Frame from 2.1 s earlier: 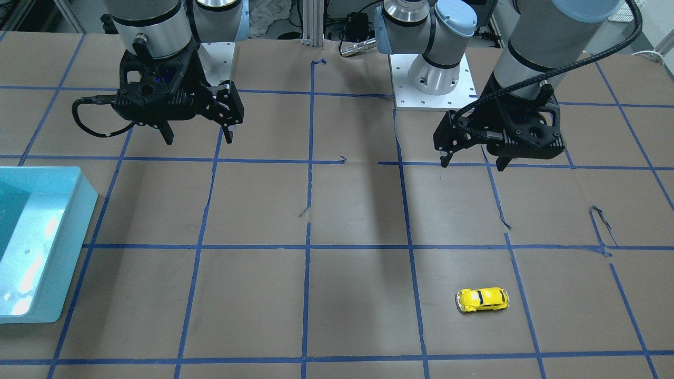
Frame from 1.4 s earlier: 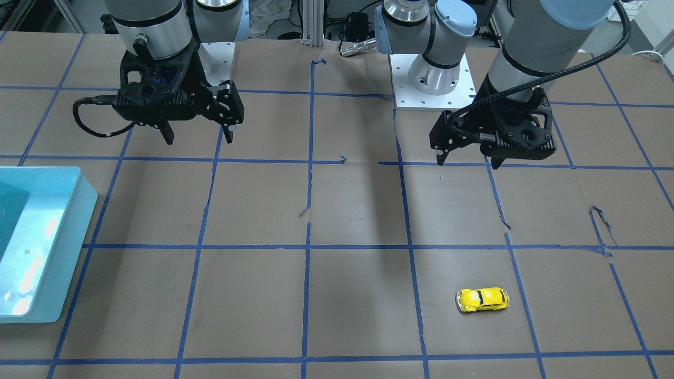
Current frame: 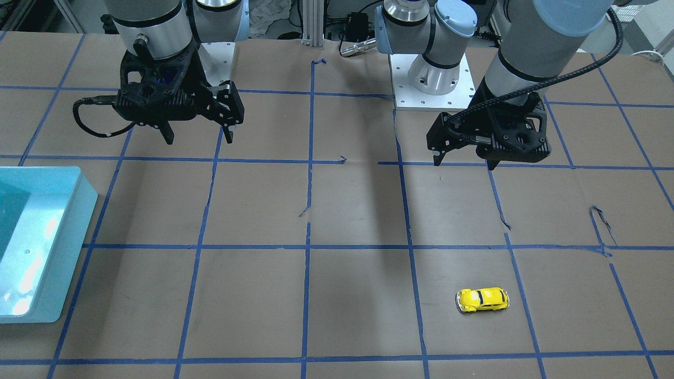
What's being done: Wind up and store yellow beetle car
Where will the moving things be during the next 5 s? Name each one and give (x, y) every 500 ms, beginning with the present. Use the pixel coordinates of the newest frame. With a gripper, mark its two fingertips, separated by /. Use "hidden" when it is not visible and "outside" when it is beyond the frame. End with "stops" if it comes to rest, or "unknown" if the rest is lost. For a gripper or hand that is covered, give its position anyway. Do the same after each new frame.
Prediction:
robot's left gripper: (486, 166)/(438, 163) (487, 167)/(439, 164) (487, 167)/(439, 165) (488, 169)/(439, 167) (487, 170)/(439, 167) (487, 171)/(439, 168) (497, 173)/(454, 186) (514, 196)/(494, 228) (508, 235)/(510, 275) (492, 260)/(501, 301) (484, 270)/(492, 309)

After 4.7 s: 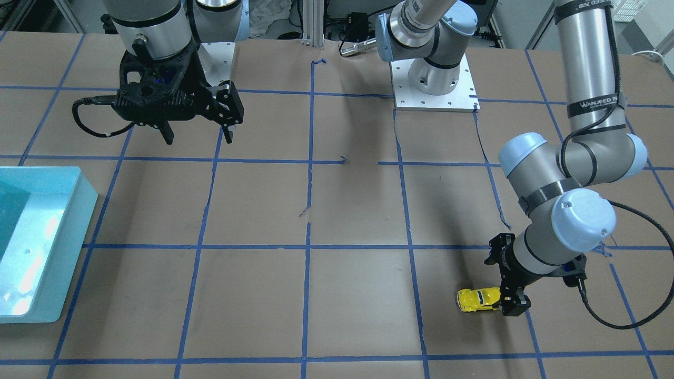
yellow beetle toy car: (482, 300) (482, 300) (481, 299) (480, 297) (470, 296) (445, 295) (440, 294) (440, 294) (443, 293) (446, 293) (449, 293)
robot's left gripper: (489, 264)/(497, 304) (482, 271)/(489, 310) (480, 274)/(487, 309) (482, 285)/(486, 304) (462, 287)/(467, 306) (444, 286)/(448, 305) (440, 285)/(444, 304) (439, 286)/(443, 305) (441, 286)/(445, 305) (444, 285)/(447, 304) (448, 284)/(451, 303)

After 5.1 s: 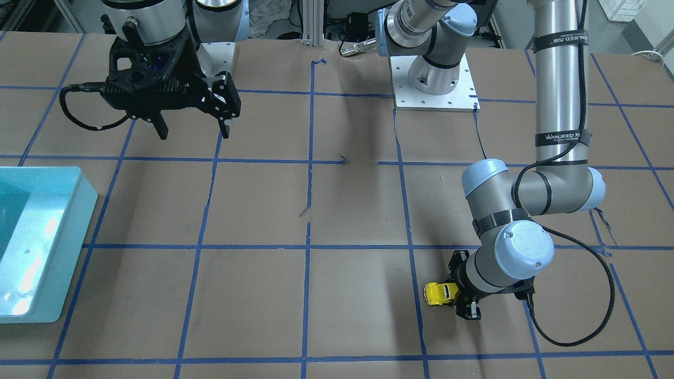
yellow beetle toy car: (450, 293) (460, 293) (469, 293) (478, 293) (483, 292) (476, 292) (421, 295) (321, 299) (221, 303) (168, 306) (158, 306)
robot's left gripper: (449, 284)/(453, 303) (463, 285)/(467, 304) (469, 285)/(473, 304) (477, 284)/(481, 303) (483, 283)/(487, 302) (486, 278)/(492, 307) (487, 263)/(495, 303) (502, 232)/(500, 273) (519, 199)/(485, 223) (497, 192)/(452, 200) (494, 187)/(445, 187)
robot's right gripper: (226, 136)/(169, 137) (226, 136)/(169, 137) (226, 136)/(169, 137) (226, 136)/(170, 137) (226, 136)/(170, 137) (226, 136)/(170, 137) (226, 136)/(170, 137) (226, 136)/(170, 137) (227, 136)/(170, 137) (226, 136)/(170, 137) (211, 143)/(155, 141)

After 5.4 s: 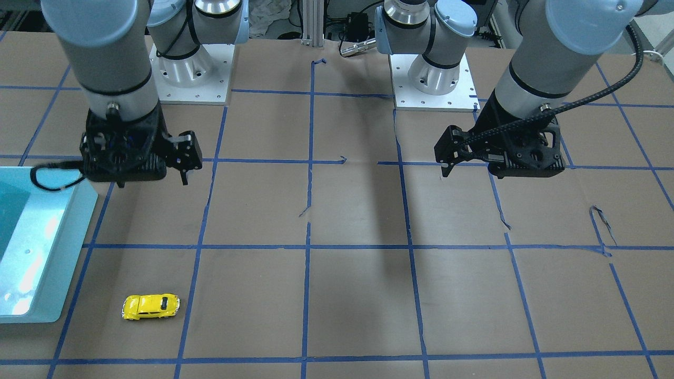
yellow beetle toy car: (151, 306) (151, 306) (151, 306) (151, 306) (149, 306) (126, 296) (103, 286) (59, 268) (10, 248) (6, 245) (12, 246)
robot's left gripper: (495, 175)/(446, 174) (495, 166)/(445, 165) (493, 162)/(444, 160) (493, 161)/(444, 159) (491, 161)/(442, 159) (490, 161)/(441, 159) stops
robot's right gripper: (185, 180)/(127, 182) (178, 225)/(128, 246) (185, 263)/(154, 301) (157, 279)/(138, 322) (156, 290)/(141, 327) (154, 300)/(146, 321) (119, 283)/(107, 305) (29, 251)/(10, 272) outside (13, 241)/outside (18, 225)/outside

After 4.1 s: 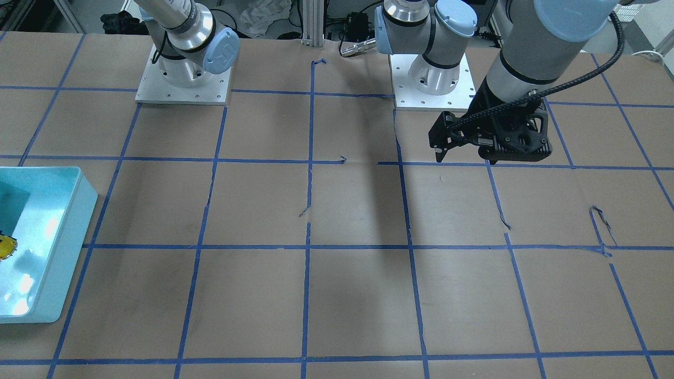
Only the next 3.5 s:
yellow beetle toy car: (1, 244) (7, 245) (13, 246) stops
robot's right gripper: outside (16, 240)/outside (14, 220)/outside outside (31, 133)/outside (110, 134)/(50, 158) (177, 136)/(117, 147) (202, 137)/(143, 141)

